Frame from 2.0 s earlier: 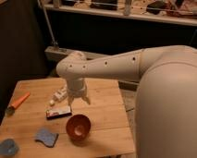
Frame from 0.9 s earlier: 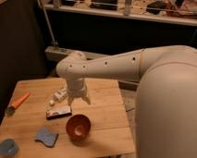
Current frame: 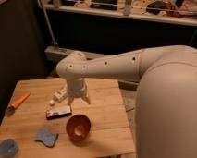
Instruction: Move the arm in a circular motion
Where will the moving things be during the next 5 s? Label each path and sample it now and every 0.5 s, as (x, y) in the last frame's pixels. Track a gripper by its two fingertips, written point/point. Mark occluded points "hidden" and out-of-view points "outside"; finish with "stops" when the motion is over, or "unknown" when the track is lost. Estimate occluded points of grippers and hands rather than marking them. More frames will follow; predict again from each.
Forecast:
robot's right gripper: (69, 104)/(88, 102) (71, 109)/(91, 106) (82, 118)/(103, 117) (103, 108)/(122, 110) (100, 86)/(117, 86) (80, 80)/(96, 76) (53, 95)/(72, 88) (57, 122)/(78, 113) (81, 133)/(102, 126) (112, 109)/(132, 109) (99, 81)/(117, 80)

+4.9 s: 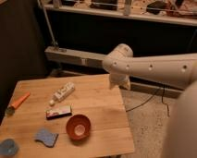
robot's right gripper: (105, 83)/(122, 82) (80, 80)/(97, 80) (55, 85)/(73, 83) (41, 100)/(61, 95) (51, 131)/(73, 123) (79, 136)/(101, 133) (113, 119)/(135, 121) (115, 94)/(134, 96) (89, 81)/(105, 80) (60, 86)/(77, 83) (44, 99)/(63, 94)

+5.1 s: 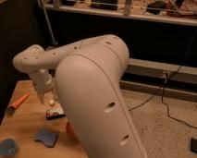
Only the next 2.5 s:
robot's right gripper: (41, 105)/(61, 99) (50, 128)/(71, 120) (77, 136)/(99, 131) (110, 119)/(131, 120) (116, 97)/(134, 98) (100, 82)/(117, 81)

